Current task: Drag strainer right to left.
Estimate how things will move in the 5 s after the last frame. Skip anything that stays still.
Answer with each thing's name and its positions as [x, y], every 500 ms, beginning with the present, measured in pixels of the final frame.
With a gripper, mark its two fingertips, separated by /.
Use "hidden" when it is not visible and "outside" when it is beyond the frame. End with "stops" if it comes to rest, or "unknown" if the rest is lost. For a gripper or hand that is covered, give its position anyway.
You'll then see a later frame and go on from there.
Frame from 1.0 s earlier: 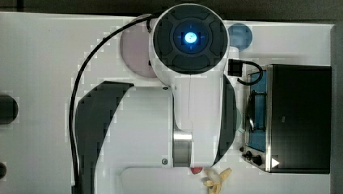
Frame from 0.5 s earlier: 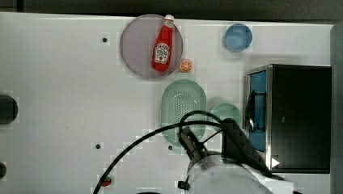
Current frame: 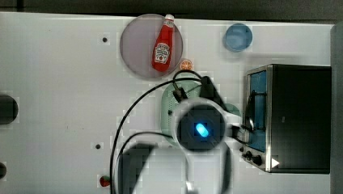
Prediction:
green oval strainer: [184, 113] [184, 113] [183, 113] [178, 113] [168, 115] [149, 116] [130, 116] [112, 116] [95, 114] [83, 113] [69, 114]
robot gripper: [184, 125]/[202, 123] [173, 114]/[184, 114] [169, 114]/[179, 114] [164, 115]/[172, 115] [153, 115]/[162, 115] [134, 114]/[143, 114] [115, 114]/[123, 114] [95, 113]/[104, 113] [79, 111]/[88, 111] [67, 110]/[76, 110] [53, 113]/[62, 113]

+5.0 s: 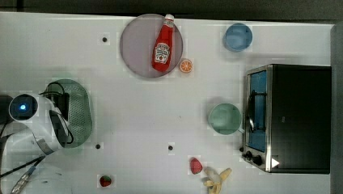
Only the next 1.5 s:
robot gripper: [52, 113]/[61, 113] [53, 105]/[64, 105] [142, 90]/[160, 90] [256, 113]/[266, 105]

